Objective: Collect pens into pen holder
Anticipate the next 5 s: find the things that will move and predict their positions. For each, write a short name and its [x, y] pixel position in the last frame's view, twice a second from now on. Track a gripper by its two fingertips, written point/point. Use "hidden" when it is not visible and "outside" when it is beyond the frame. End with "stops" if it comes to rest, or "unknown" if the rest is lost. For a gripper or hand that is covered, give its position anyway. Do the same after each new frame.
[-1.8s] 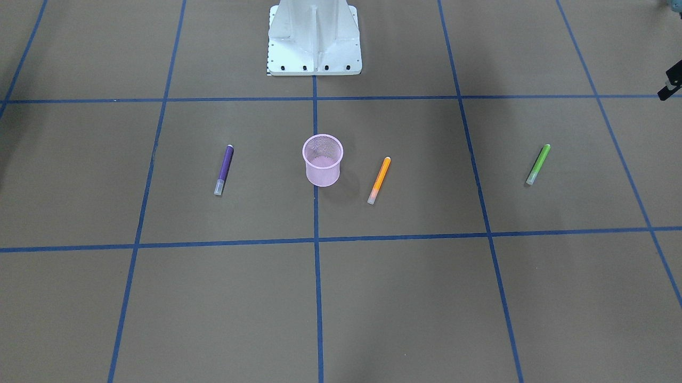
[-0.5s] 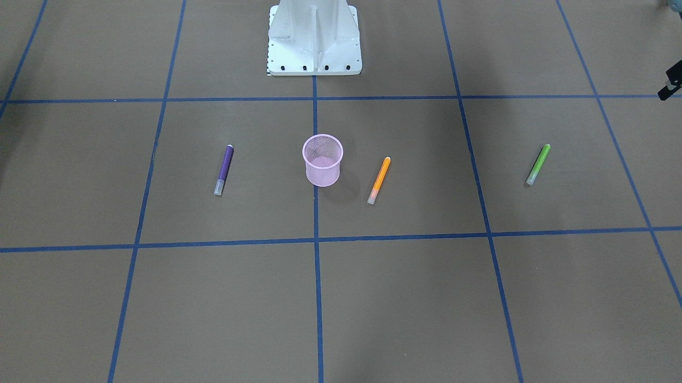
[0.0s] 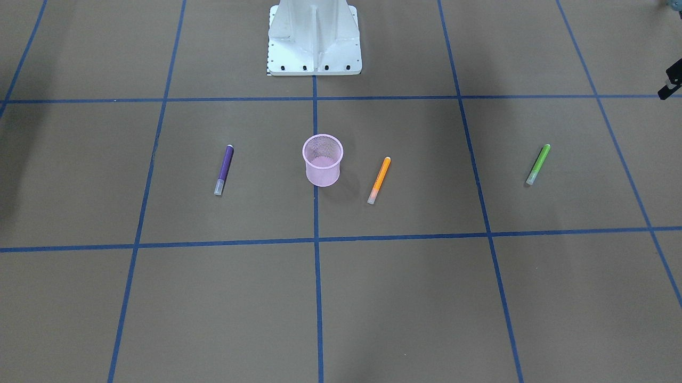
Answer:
yellow pen: hidden hidden [94, 191] [141, 183] [225, 169] [298, 156] [307, 152] [316, 158] [321, 161] stops
robot's left gripper: outside/[662, 98] outside/[658, 99] [667, 119]/[628, 106] [638, 130]/[600, 115] [632, 139]/[594, 124] [634, 144]/[595, 130] [634, 145]/[595, 130] [619, 150]/[579, 137] [539, 167]/[500, 155] [481, 174]/[444, 162] [426, 187]/[393, 175]
robot's right gripper: outside outside [53, 192]/[46, 192] [186, 193]/[180, 191] [261, 173]/[254, 172] [303, 158]/[296, 158] [310, 154]/[302, 154] [314, 153]/[296, 152] [258, 168]/[240, 167] [202, 174]/[183, 173] [161, 186]/[143, 185]

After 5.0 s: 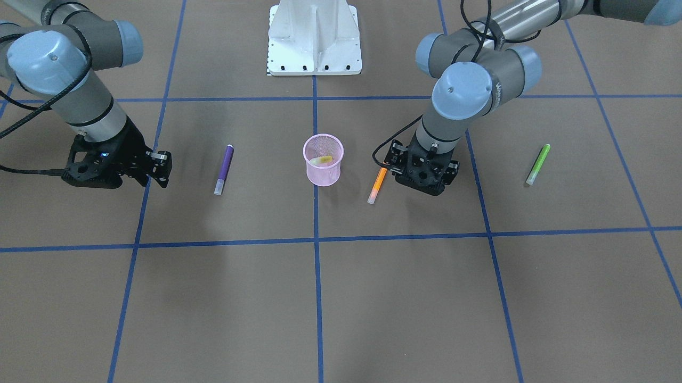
orange pen: [379, 181] [379, 181] [379, 181] [379, 181] [379, 180] [377, 180] [361, 173] [344, 162] [329, 163] [320, 163] [321, 161]
robot's left gripper: [426, 187]/[393, 175] [407, 188]/[378, 175] [396, 182]/[372, 170] [390, 181]/[370, 171] [388, 183]/[372, 175] [383, 181]/[376, 178] [367, 172]/[360, 169] [342, 165]/[335, 162] [321, 168]/[314, 164] [322, 165]/[315, 162] [324, 160]/[318, 157]
robot's right gripper: [161, 186]/[143, 185] [148, 187]/[129, 186] [147, 189]/[128, 187] [144, 190]/[126, 189] [143, 190]/[125, 189] [141, 190]/[123, 188] [137, 191]/[120, 189] [137, 191]/[119, 189] [137, 192]/[118, 190] [138, 191]/[119, 190] [145, 188]/[125, 187]

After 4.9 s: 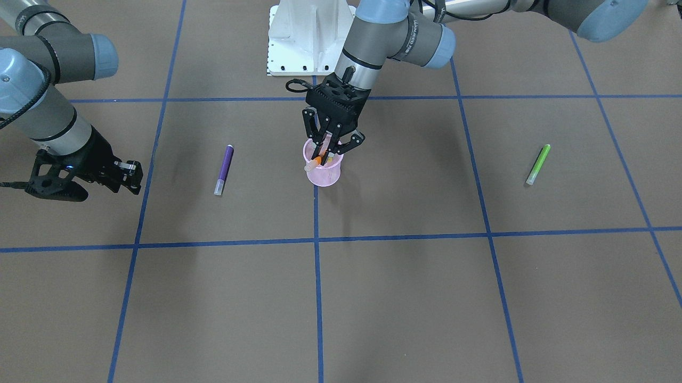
purple pen: [224, 170] [224, 170] [224, 170] [224, 170] [224, 170] [224, 170] [224, 170] [232, 169] [247, 168] [262, 166] [277, 159]
robot's left gripper: [323, 161]/[317, 157] [336, 160]/[322, 152] [396, 149]/[360, 132] [440, 155]/[401, 142] [449, 154]/[408, 141] [451, 152]/[409, 140] [453, 151]/[412, 138] [464, 152]/[422, 139] [528, 155]/[487, 139] [554, 155]/[516, 139] [556, 157]/[518, 141]
robot's right gripper: [141, 190]/[122, 188] [180, 177]/[156, 176] [219, 168]/[188, 167] [226, 181]/[198, 178] [232, 182]/[208, 179] [231, 177]/[214, 175] [231, 176]/[216, 175] [229, 175]/[223, 174] [238, 175]/[231, 175] [262, 174]/[255, 173] [292, 160]/[285, 160]

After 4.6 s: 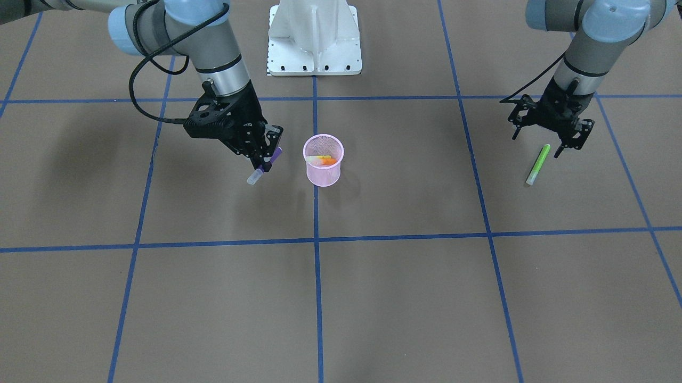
purple pen: [265, 166] [280, 158] [295, 150] [310, 142] [316, 150] [321, 157] stops
green pen: [538, 165] [538, 165] [538, 165] [538, 165] [538, 165] [538, 165] [538, 165] [538, 165] [537, 164] [529, 160] [522, 156]
robot's left gripper: [554, 155]/[516, 139] [556, 157]/[518, 141] [557, 160]/[519, 144] [559, 161]/[521, 145] [561, 161]/[523, 146] [566, 166]/[529, 151] [554, 175]/[522, 157] [554, 178]/[528, 163] [553, 178]/[530, 164] [543, 173]/[532, 166] [538, 170]/[533, 167]
robot's right gripper: [268, 171]/[261, 171] [296, 157]/[289, 157] [309, 147]/[302, 147] [314, 147]/[307, 147] [315, 154]/[308, 154] [323, 147]/[299, 148] [281, 142]/[243, 142] [172, 156]/[133, 155] [80, 162]/[39, 163] [30, 167]/outside [6, 169]/outside

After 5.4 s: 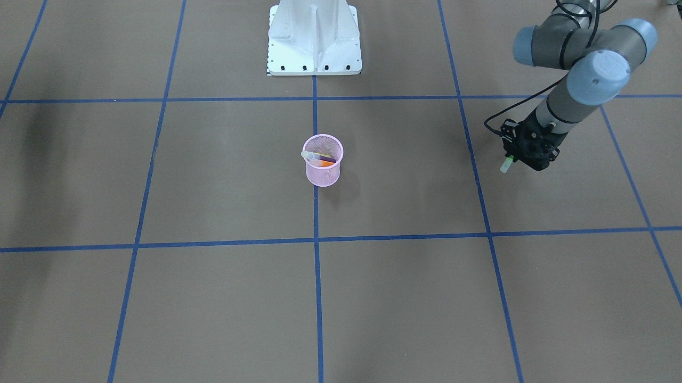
green pen: [516, 153] [449, 147] [382, 141] [331, 140] [323, 152] [327, 159] stops
robot's left gripper: [513, 159]/[508, 156] [459, 158]/[452, 155] [379, 141]/[372, 137] [325, 147]/[318, 144] [321, 156]/[314, 152] [357, 157]/[327, 140] [478, 159]/[440, 144] [609, 150]/[567, 141] outside/[643, 132] outside/[658, 129] outside/[658, 123]

